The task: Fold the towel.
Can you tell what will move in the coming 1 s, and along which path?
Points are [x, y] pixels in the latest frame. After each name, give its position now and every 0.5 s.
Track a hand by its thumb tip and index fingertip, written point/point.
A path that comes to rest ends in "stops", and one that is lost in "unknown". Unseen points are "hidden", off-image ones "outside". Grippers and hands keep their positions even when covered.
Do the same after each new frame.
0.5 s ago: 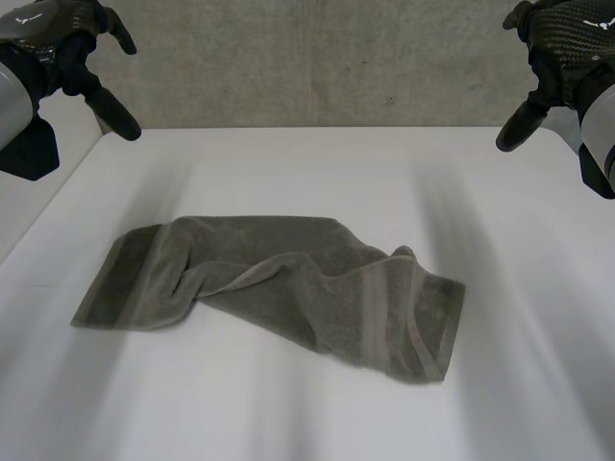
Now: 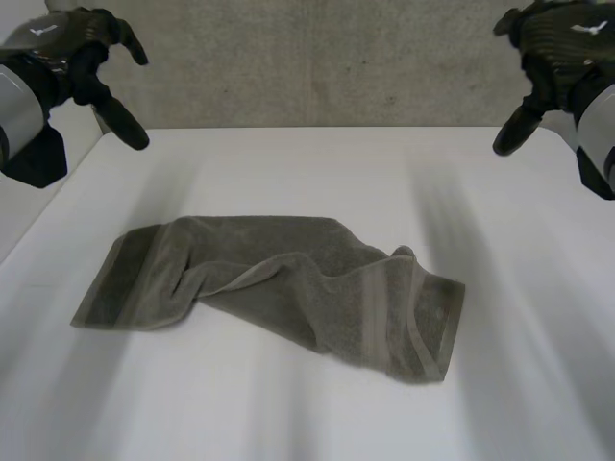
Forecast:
left robot hand: [143, 145]/[144, 63] [196, 272]/[227, 218] [192, 307]/[218, 256]
right robot hand: [499, 152]/[496, 34] [408, 296]/[369, 231] [401, 276]/[381, 249]

